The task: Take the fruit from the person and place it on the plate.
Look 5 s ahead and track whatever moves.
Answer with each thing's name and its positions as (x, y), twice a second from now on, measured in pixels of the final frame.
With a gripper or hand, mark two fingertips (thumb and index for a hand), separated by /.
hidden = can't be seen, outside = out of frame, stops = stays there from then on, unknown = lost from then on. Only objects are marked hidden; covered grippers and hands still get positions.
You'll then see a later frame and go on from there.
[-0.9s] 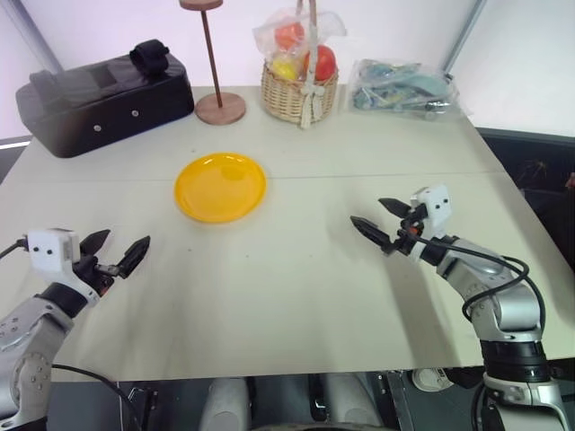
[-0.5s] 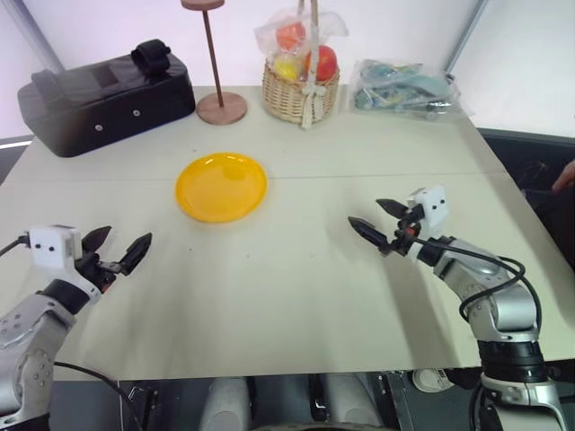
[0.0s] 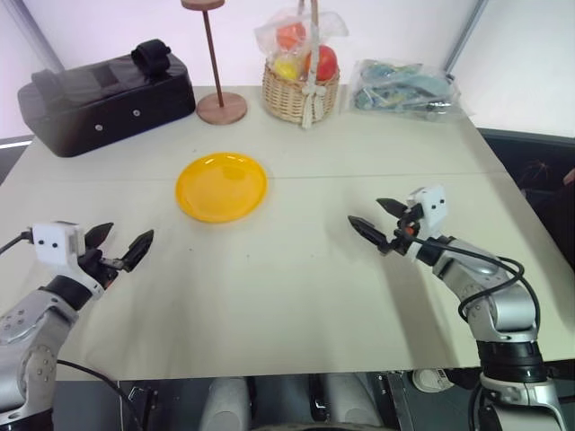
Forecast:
yellow pear: hidden hidden (383, 82) (288, 99) (244, 122) (214, 137) (211, 140) (208, 147) (205, 162) (205, 170) (206, 176)
left gripper: (113, 223)/(154, 230) (115, 221)/(155, 228) (118, 222)/(159, 230) (119, 212)/(159, 222) (119, 198)/(158, 211) (132, 188)/(169, 203) (177, 166)/(207, 180) (198, 162)/(223, 169) (198, 173)/(219, 179) (180, 170)/(206, 177) (158, 161)/(192, 171)
right gripper: (376, 198)/(348, 215) (375, 199)/(347, 216) (375, 200)/(346, 216) (369, 203)/(343, 222) (361, 208)/(339, 231) (349, 202)/(333, 233) (331, 189)/(315, 224) (329, 188)/(310, 223) (328, 191)/(309, 226) (331, 190)/(310, 224) (334, 188)/(312, 221)
person's hand: outside outside (400, 68)/(350, 87) (300, 96)/(262, 92) (253, 124)/(218, 109) (220, 141)/(187, 120) (217, 144)/(183, 122) (214, 150)/(179, 129) (330, 156)/(310, 147) (427, 182)/(412, 176) (512, 212)/(499, 207)

